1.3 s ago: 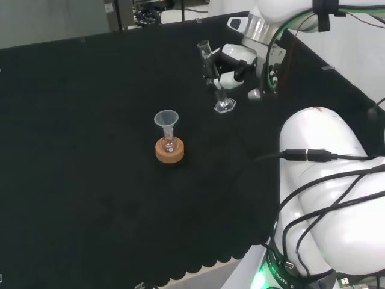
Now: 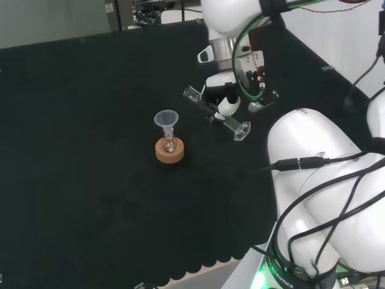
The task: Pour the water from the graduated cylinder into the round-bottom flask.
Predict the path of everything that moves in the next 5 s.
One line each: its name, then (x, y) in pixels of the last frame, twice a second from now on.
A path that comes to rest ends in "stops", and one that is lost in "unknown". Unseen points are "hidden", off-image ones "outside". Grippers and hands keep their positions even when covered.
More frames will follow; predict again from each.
clear glass graduated cylinder: (217, 113) (216, 114) (215, 116) (215, 116) (215, 117) (214, 117) (216, 115) (217, 114) (214, 113) (210, 113) (208, 113)

